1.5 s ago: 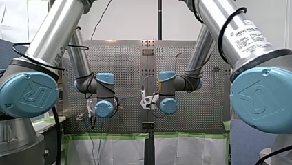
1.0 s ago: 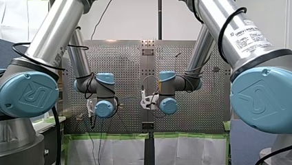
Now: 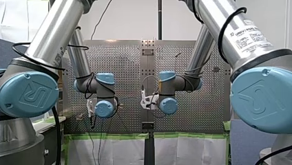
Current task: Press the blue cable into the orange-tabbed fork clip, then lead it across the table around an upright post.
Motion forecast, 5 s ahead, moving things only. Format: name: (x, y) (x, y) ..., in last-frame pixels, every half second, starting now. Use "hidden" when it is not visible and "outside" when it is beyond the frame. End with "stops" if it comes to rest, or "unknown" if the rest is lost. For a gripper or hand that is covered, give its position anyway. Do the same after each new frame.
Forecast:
robot's left gripper: (115, 101) (115, 101) (115, 101) (115, 101) (112, 106) (113, 108) (117, 97) (113, 103) (108, 112) (109, 119) (108, 117)
robot's right gripper: (157, 97) (157, 97) (158, 104) (159, 112) (159, 112) (160, 111) (161, 98) (160, 99) (162, 109) (163, 115) (161, 114)

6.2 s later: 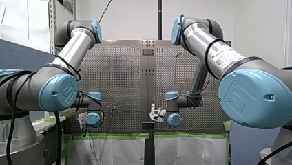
robot's left gripper: (101, 114) (103, 112) (102, 111) (102, 111) (102, 112) (101, 122) (101, 121) (105, 114) (108, 111) stops
robot's right gripper: (161, 112) (165, 111) (169, 110) (170, 110) stops

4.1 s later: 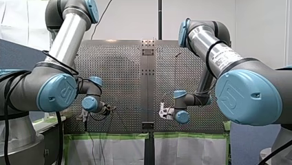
robot's left gripper: (108, 111) (109, 111) (108, 110) (111, 108) (118, 108) (122, 113) (124, 105) (128, 107) (127, 112) (126, 106) (126, 105)

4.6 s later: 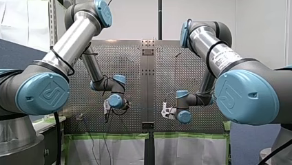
robot's left gripper: (126, 105) (126, 105) (123, 113) (121, 111) (120, 110) (122, 107) (122, 106) (120, 111) (122, 111) (123, 110) (125, 109)

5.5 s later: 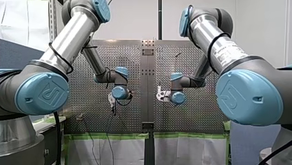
blue cable: (115, 121) (115, 116) (115, 113) (116, 110) (117, 106) (118, 103) (119, 100) (121, 99) (122, 98) (125, 97) (127, 97)
robot's left gripper: (130, 95) (132, 87) (134, 80) (137, 74) (138, 69) (141, 63) (144, 56) (147, 53) (149, 52) (151, 50) (157, 56)
robot's right gripper: (168, 94) (166, 79) (165, 68) (164, 65) (164, 56) (168, 47) (173, 48) (177, 44) (182, 44) (188, 45) (195, 47)

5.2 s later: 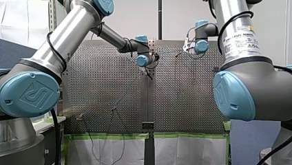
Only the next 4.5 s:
blue cable: (127, 98) (128, 99) (129, 100) (130, 100) (134, 102) (141, 105) (147, 106) (148, 105) (151, 105) (154, 105)
robot's left gripper: (157, 56) (157, 62) (155, 62) (158, 69) (158, 70) stops
robot's right gripper: (198, 50) (199, 62) (198, 73) (200, 80) (200, 85) (201, 87) (201, 94) (202, 107) (207, 119) (211, 134)

